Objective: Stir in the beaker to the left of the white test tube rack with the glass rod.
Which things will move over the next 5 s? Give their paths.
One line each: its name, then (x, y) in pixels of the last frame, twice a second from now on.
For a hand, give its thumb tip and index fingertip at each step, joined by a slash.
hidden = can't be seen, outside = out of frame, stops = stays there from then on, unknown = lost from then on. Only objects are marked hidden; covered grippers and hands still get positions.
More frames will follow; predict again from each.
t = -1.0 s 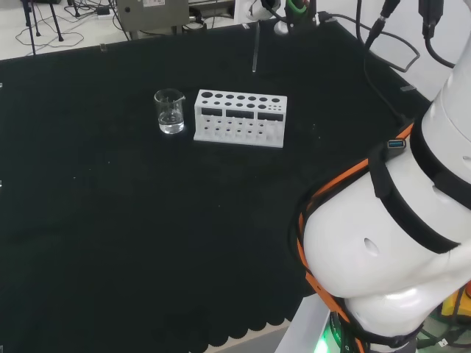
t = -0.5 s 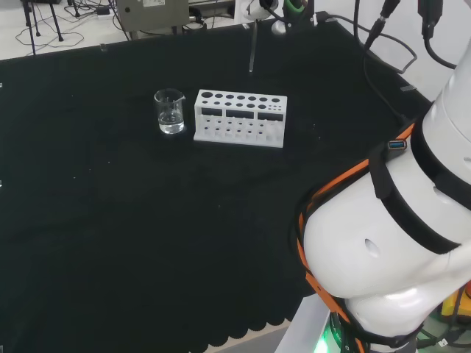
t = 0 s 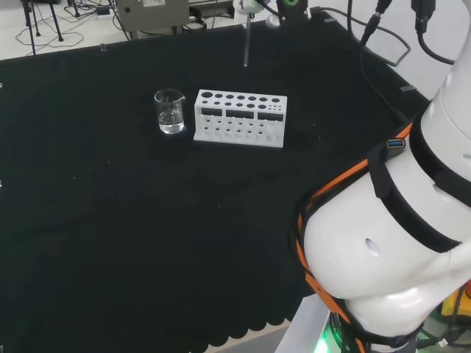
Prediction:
glass stirring rod: (248, 33) (219, 32) (199, 36) (180, 42) (163, 53) (160, 57) (165, 58) (170, 67) (172, 77) (178, 83) (177, 88)
five-fingered robot hand: (245, 8)/(248, 1) (216, 6)/(219, 0) (195, 9)/(198, 3) (176, 15)/(179, 8) (161, 24)/(164, 17) (158, 29)/(160, 21) (160, 30)/(163, 24) (166, 40)/(168, 33) (169, 50)/(171, 43) (174, 56)/(176, 48) (174, 61)/(175, 53)

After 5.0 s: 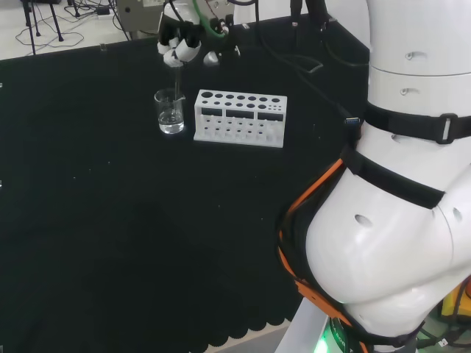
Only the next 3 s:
glass stirring rod: (177, 88) (162, 92) (164, 86) (167, 87) (170, 88) (168, 83) (167, 80)
five-fingered robot hand: (174, 61)/(175, 53) (156, 65)/(159, 57) (158, 60)/(160, 52) (162, 60)/(164, 52) (165, 60)/(167, 52) (163, 56)/(165, 48) (161, 53)/(163, 45)

